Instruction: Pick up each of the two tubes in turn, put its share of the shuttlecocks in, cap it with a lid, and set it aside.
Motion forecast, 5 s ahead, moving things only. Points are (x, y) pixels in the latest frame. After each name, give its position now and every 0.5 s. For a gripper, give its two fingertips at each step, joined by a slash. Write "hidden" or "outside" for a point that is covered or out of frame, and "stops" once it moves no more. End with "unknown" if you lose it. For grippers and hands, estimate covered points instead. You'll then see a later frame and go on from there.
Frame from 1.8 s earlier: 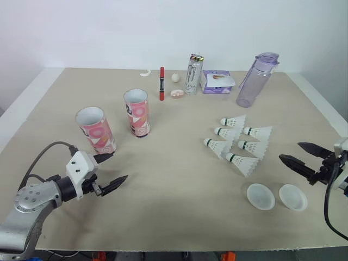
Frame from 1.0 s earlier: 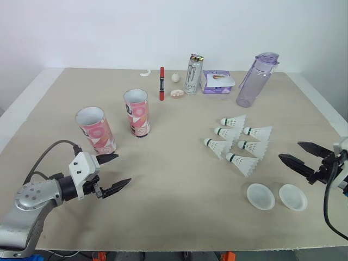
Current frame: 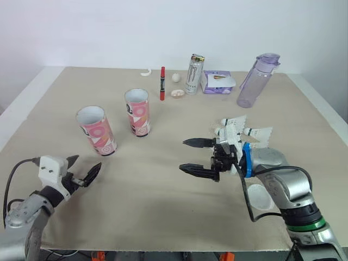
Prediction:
pink patterned tube: (96, 130) (94, 128) (95, 127) (99, 126) (103, 127) (127, 140) (166, 158) (173, 156) (174, 156) (175, 154) (175, 152)
white shuttlecock: hidden hidden hidden hidden hidden hidden (247, 165) (250, 165) (251, 165) (238, 157) (222, 146)
white shuttlecock: (219, 147) (219, 147) (219, 147) (219, 147) (219, 147) (220, 148) (222, 148) (225, 148) (226, 148) stops
white shuttlecock: (255, 148) (255, 148) (255, 148) (255, 148) (255, 149) (256, 149) (258, 150) (261, 151) (262, 151) hidden hidden
white plastic lid: (261, 197) (260, 197) (260, 197) (260, 197) (261, 198) (262, 198) (264, 199) (266, 200) (266, 200) stops
left gripper: (79, 156)/(102, 162) (87, 143)/(107, 153) (93, 136)/(114, 146) (98, 134)/(119, 142) (101, 135)/(122, 144) (123, 146)/(135, 158) (157, 158)/(155, 176) (162, 156)/(161, 173) (164, 156)/(162, 173) stops
right gripper: (183, 142)/(179, 167) (181, 141)/(176, 165) (183, 141)/(177, 165) (185, 141)/(179, 166) (187, 141)/(180, 166) (202, 148)/(192, 172) (244, 163)/(225, 181) (255, 171)/(233, 180) (254, 167)/(234, 169) (239, 159)/(224, 161) (221, 150)/(212, 153)

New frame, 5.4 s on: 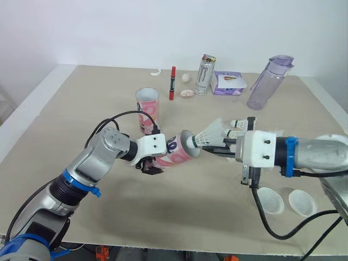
white shuttlecock: (228, 150) (229, 150) (229, 149) (229, 149) (229, 148) (230, 119) (210, 127) (195, 139) hidden hidden hidden
right gripper: (207, 142)/(202, 147) (201, 131)/(195, 152) (230, 139)/(213, 155) (239, 151)/(218, 155) (226, 147)/(217, 148) (223, 123)/(218, 125) (204, 133)/(200, 137) (192, 138)/(190, 154) (233, 134)/(224, 157) (284, 148)/(261, 155) (271, 154)/(254, 159)

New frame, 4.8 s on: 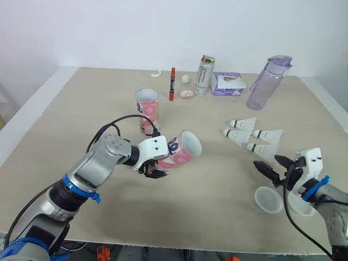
pink patterned tube: (178, 152) (178, 152) (178, 152) (179, 153) (179, 152) (180, 151) (181, 151) (177, 151) (176, 151) (181, 151) (189, 158)
white shuttlecock: (264, 151) (264, 151) (250, 147) (216, 135) (198, 134) (193, 140) (188, 145) hidden (184, 145) (186, 146) (191, 150)
left gripper: (166, 157)/(167, 175) (166, 157)/(167, 175) (167, 157)/(168, 175) (168, 157)/(169, 175) (169, 156)/(169, 174) (169, 156)/(170, 174) (170, 155)/(170, 173) (167, 155)/(168, 172) (166, 155)/(167, 172) (175, 156)/(178, 175) (188, 161)/(192, 182)
right gripper: (275, 156)/(253, 162) (265, 152)/(254, 156) (247, 148)/(242, 150) (215, 140)/(210, 144) (199, 139)/(196, 143) (193, 141)/(193, 146) (188, 144)/(190, 148) (175, 147)/(177, 151) (190, 131)/(191, 134) (223, 138)/(224, 141) (255, 168)/(255, 172)

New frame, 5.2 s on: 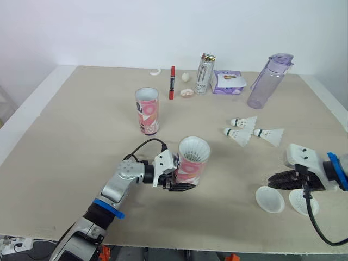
white plastic lid: (270, 200) (269, 199) (268, 199) (254, 172) (212, 154) (199, 150) (196, 152) (195, 150) (194, 148) stops
right gripper: (268, 179)/(268, 185) (266, 182)/(265, 187) (263, 184)/(262, 188) (249, 156)/(248, 159) (203, 137)/(204, 141) (190, 135)/(191, 140) (186, 138)/(187, 143) (185, 136)/(186, 141) (184, 133)/(186, 137) stops

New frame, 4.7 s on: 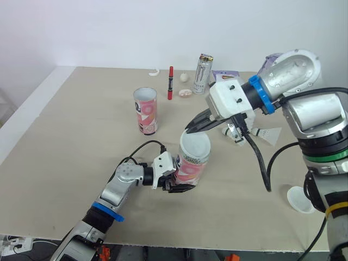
white plastic lid: (195, 144) (197, 149) (197, 150) (196, 150) (195, 149) (193, 149) (192, 148) (193, 147) (193, 149) (189, 152) (190, 151)
left gripper: (191, 165)/(196, 187) (191, 165)/(196, 187) (191, 165)/(196, 187) (191, 165)/(196, 186) (190, 165)/(195, 186) (190, 164)/(194, 185) (189, 164)/(194, 185) (190, 164)/(194, 185) (190, 164)/(194, 186) (184, 162)/(190, 191) (162, 162)/(166, 188)
right gripper: (185, 128)/(186, 133) (187, 133)/(188, 138) (186, 136)/(188, 140) (184, 135)/(188, 143) (185, 140)/(188, 146) (186, 145)/(189, 150) (188, 147)/(189, 151) (189, 136)/(190, 139) (217, 101)/(217, 104) (221, 155)/(217, 181) (195, 162)/(187, 187)

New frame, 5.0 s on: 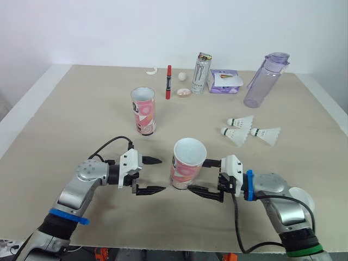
pink patterned tube: (188, 163) (182, 162) (180, 161) (202, 154) (303, 132) (340, 147) (341, 153) (340, 155) (336, 157) (345, 165) (344, 167)
white plastic lid: (190, 151) (184, 151) (181, 150) (205, 143) (307, 110) hidden hidden hidden hidden hidden hidden
left gripper: (162, 162)/(166, 188) (158, 164)/(163, 190) (155, 164)/(161, 191) (157, 163)/(163, 190) (165, 163)/(170, 191) (168, 164)/(174, 192) (167, 163)/(173, 191) (169, 162)/(174, 190) (163, 152)/(171, 175) (129, 134)/(146, 147) (129, 129)/(144, 141)
right gripper: (195, 162)/(187, 187) (180, 161)/(172, 186) (172, 160)/(163, 184) (193, 156)/(183, 174) (287, 138)/(268, 144) (332, 149)/(312, 153) (333, 155)/(311, 160) (342, 163)/(318, 167) (322, 164)/(293, 170) (223, 136)/(213, 159) (213, 133)/(204, 156)

